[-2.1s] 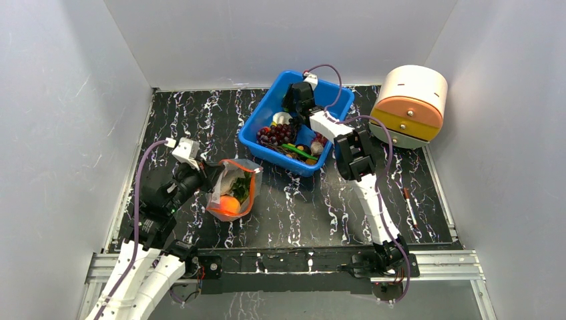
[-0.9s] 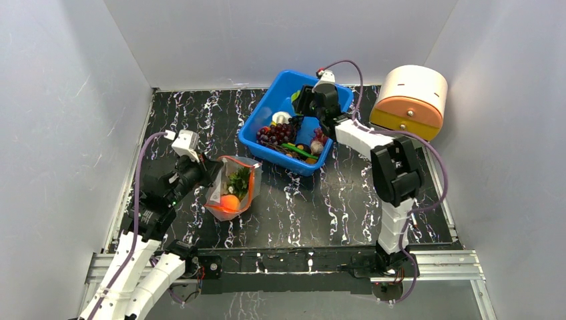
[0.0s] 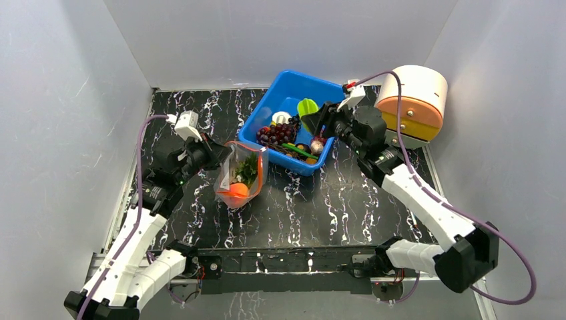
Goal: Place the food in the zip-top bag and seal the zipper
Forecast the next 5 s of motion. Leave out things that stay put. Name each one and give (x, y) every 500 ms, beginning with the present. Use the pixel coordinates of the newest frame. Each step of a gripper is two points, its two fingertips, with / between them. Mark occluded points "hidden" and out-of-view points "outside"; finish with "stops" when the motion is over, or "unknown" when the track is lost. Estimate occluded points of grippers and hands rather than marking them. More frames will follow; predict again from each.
clear zip-top bag with orange zipper: (241, 174) (242, 174) (241, 176) (241, 179) (241, 180) (241, 181) (243, 181) (242, 181) (238, 183) (235, 185) (234, 186)
green star fruit: (309, 114) (280, 140) (256, 163) (244, 175) (244, 176) (245, 178) (255, 190) (251, 196) (245, 197) (241, 198) (241, 200)
orange peach: (238, 192) (239, 191) (239, 193) (238, 196) (239, 197) (240, 198) (241, 198) (237, 196) (233, 197) (230, 198) (228, 199)
small pineapple with green leaves: (248, 170) (248, 170) (247, 173) hidden hidden hidden (247, 174) (244, 175) (241, 177) (238, 178) (237, 179)
robot's left gripper: (230, 148)/(230, 148) (231, 148)/(231, 148) (232, 149)/(232, 149) (234, 154)/(234, 154) (237, 159)/(237, 159) (236, 158)/(236, 158) (235, 156)/(235, 156) (231, 159)/(231, 159) (226, 160)/(226, 160) (223, 165)/(223, 165) (222, 164)/(222, 164)
robot's right gripper: (303, 117)/(312, 115) (274, 148)/(281, 144) (249, 171)/(256, 166) (241, 182)/(249, 177) (241, 181)/(250, 177) (240, 177)/(253, 173) (243, 174)/(258, 169) (249, 168)/(262, 159) (273, 130)/(288, 125) (286, 122)/(302, 122) (288, 112)/(304, 118)

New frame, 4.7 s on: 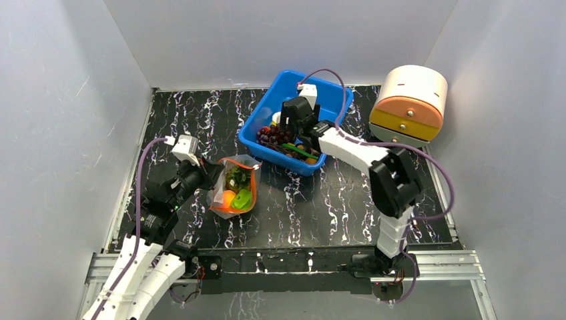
clear zip-top bag with orange zipper: (234, 186) (234, 186) (233, 187) (233, 187) (233, 187) (232, 183) (239, 179) stops
green star fruit: (241, 199) (241, 201) (241, 201) (241, 201) (241, 201) (241, 198) (247, 195) (251, 192) stops
black grape bunch: (294, 126) (294, 126) (294, 126) (294, 126) (296, 125) (298, 117) (301, 110) (304, 113) (293, 130) (268, 157) (249, 169)
small pineapple with green leaves: (237, 179) (237, 180) (237, 180) (237, 180) (237, 180) (237, 177) (244, 175) stops
robot's left gripper: (222, 164)/(222, 164) (222, 164)/(222, 164) (222, 164)/(222, 164) (222, 164)/(222, 164) (221, 164)/(221, 164) (222, 155)/(222, 155) (231, 152)/(231, 152) (234, 150)/(234, 150) (231, 149)/(231, 149) (232, 150)/(232, 150) (234, 152)/(234, 152)
robot's right gripper: (285, 121)/(303, 122) (290, 112)/(306, 118) (292, 120)/(305, 126) (294, 118)/(300, 121) (297, 114)/(302, 115) (302, 99)/(306, 99) (303, 96)/(307, 96) (308, 98)/(312, 97) (291, 126)/(294, 124) (260, 154)/(262, 151) (241, 165)/(243, 162)

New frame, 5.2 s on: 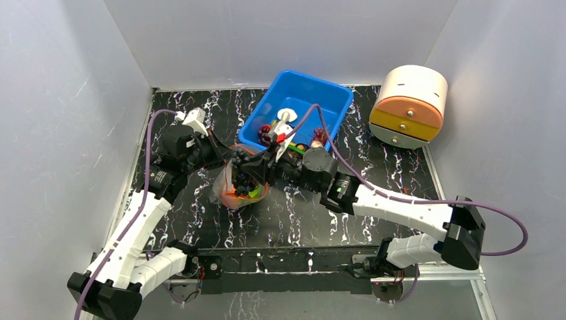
clear zip-top bag with orange zipper: (240, 177) (241, 178) (241, 181) (245, 186) (245, 187) (242, 186) stops
green star fruit: (252, 191) (252, 192) (254, 196) (260, 198) (258, 200) (250, 205) stops
black grape bunch: (243, 173) (250, 176) (252, 177) (254, 176) (253, 179) (252, 185) (252, 184) (249, 186) (250, 191) stops
orange peach: (233, 194) (234, 194) (236, 198) (244, 203) (242, 205) (232, 205) stops
robot's left gripper: (234, 153)/(234, 153) (235, 153)/(235, 153) (236, 154)/(236, 154) (243, 157)/(243, 157) (244, 162)/(244, 162) (240, 162)/(240, 162) (240, 161)/(240, 161) (235, 160)/(235, 160) (233, 166)/(233, 166) stops
robot's right gripper: (241, 165)/(243, 162) (246, 173)/(248, 169) (247, 174)/(249, 170) (250, 161)/(254, 158) (253, 168)/(261, 161) (252, 179)/(264, 166) (264, 172)/(274, 164) (289, 133)/(298, 129) (299, 131)/(308, 128) (283, 120)/(297, 121) (280, 111)/(293, 109)

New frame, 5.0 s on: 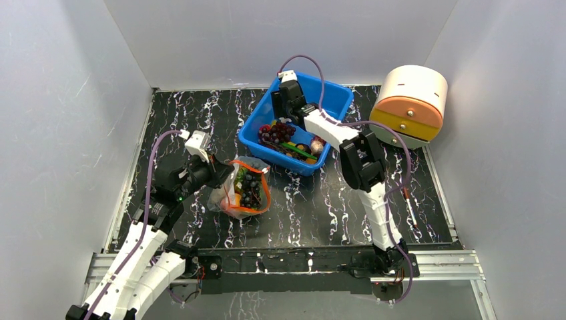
clear zip-top bag with orange zipper: (241, 188) (241, 188) (240, 188) (239, 187) (239, 183) (241, 177) (241, 175) (240, 175) (239, 176) (242, 177) (244, 178)
black grape bunch: (250, 191) (250, 191) (250, 191) (249, 189) (248, 183) (250, 177) (250, 176) (250, 181) (249, 183) (252, 182) (254, 181)
white mushroom: (287, 115) (287, 113) (289, 111) (292, 107) (293, 106) (289, 126) (274, 150) (250, 174) stops
orange peach: (231, 204) (231, 204) (230, 204) (230, 203) (229, 201) (231, 197) (229, 195) (230, 193) (228, 191) (232, 192) (235, 194)
small pineapple with green leaves: (244, 180) (244, 180) (243, 180) (242, 178) (240, 175) (243, 169) (243, 167) (244, 165) stops
robot's left gripper: (233, 166)/(233, 166) (232, 166)/(232, 166) (232, 166)/(232, 166) (230, 164)/(230, 164) (229, 154)/(229, 154) (235, 149)/(235, 149) (235, 148)/(235, 148) (235, 148)/(235, 148) (238, 152)/(238, 152) (242, 153)/(242, 153) (244, 150)/(244, 150)
robot's right gripper: (278, 109)/(290, 107) (289, 117)/(294, 116) (297, 114)/(298, 114) (301, 106)/(302, 106) (303, 111)/(305, 111) (302, 135)/(304, 134) (280, 162)/(281, 161) (254, 183)/(255, 182) (256, 173)/(257, 173) (257, 174)/(259, 173) (248, 175)/(250, 174)

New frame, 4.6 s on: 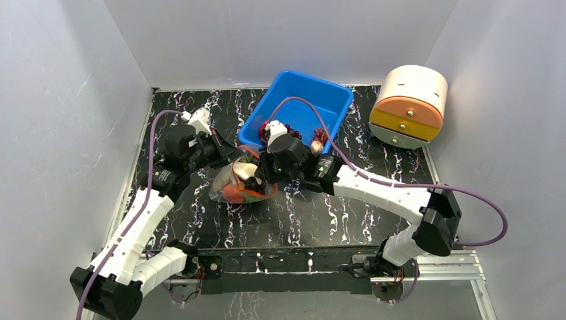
clear zip-top bag with orange zipper: (242, 177) (244, 178) (246, 179) (244, 180) (247, 186) (249, 193) (250, 196) (251, 199) (251, 198) (252, 191) (255, 186)
green star fruit: (249, 195) (252, 195) (254, 196) (251, 200) (255, 201) (258, 203) (260, 204) (260, 206) (260, 206) (258, 204) (257, 202)
black grape bunch: (253, 181) (254, 181) (256, 182) (256, 185) (255, 194) (253, 202) (253, 205) (253, 207) (254, 206) (259, 198) (262, 191)
white mushroom: (247, 171) (247, 175) (247, 179) (247, 183) (246, 188) (245, 193) (244, 196) (244, 198) (245, 197) (247, 192) (248, 187)
orange peach: (233, 193) (236, 195) (237, 197) (234, 198) (236, 200) (237, 202) (237, 203) (236, 205) (237, 205) (241, 202) (244, 199)
small pineapple with green leaves: (248, 165) (248, 167) (249, 168) (250, 171) (254, 177) (257, 183) (258, 185) (259, 187) (260, 187) (260, 181) (261, 177)
robot's left gripper: (242, 152)/(242, 152) (244, 151)/(244, 151) (244, 151)/(244, 151) (244, 154)/(244, 154) (245, 162)/(245, 162) (247, 166)/(247, 166) (248, 167)/(248, 167) (249, 169)/(249, 169) (240, 162)/(247, 167) (231, 174)/(237, 188) (231, 190)/(235, 203)
robot's right gripper: (255, 174)/(257, 174) (249, 177)/(250, 177) (245, 179)/(254, 176) (254, 177)/(265, 165) (282, 202)/(283, 186) (278, 200)/(277, 189) (271, 196)/(270, 188) (268, 197)/(267, 193) (271, 195)/(271, 195) (281, 183)/(281, 183) (284, 177)/(284, 177)

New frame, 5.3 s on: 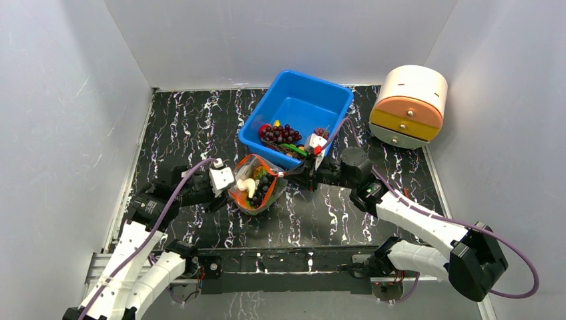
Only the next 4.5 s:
clear zip-top bag with orange zipper: (257, 185) (258, 185) (259, 185) (260, 184) (260, 184) (257, 188) (254, 194) (253, 196) stops
green star fruit: (259, 201) (260, 201) (261, 200) (262, 199) (261, 200) (258, 205) (252, 212) (251, 216) stops
orange peach: (244, 197) (244, 197) (245, 196) (246, 196) (245, 197) (243, 205) (236, 212) (235, 214) stops
small pineapple with green leaves: (263, 177) (263, 177) (264, 176) (264, 175) (265, 177) (269, 190) (270, 203) (269, 205) (269, 206) hidden
robot's left gripper: (231, 188)/(234, 197) (230, 192)/(232, 201) (232, 191)/(234, 202) (222, 186)/(224, 199) (228, 179)/(231, 191) (222, 172)/(222, 172) (209, 183)/(209, 183) (217, 188)/(217, 188) (220, 189)/(220, 189) (221, 191)/(222, 192)
robot's right gripper: (283, 176)/(283, 176) (284, 175)/(284, 175) (283, 174)/(283, 174) (285, 171)/(285, 171) (284, 171)/(284, 171) (294, 166)/(294, 166) (301, 167)/(301, 167) (297, 183)/(298, 174) (266, 211)/(264, 195) (251, 202)/(251, 202)

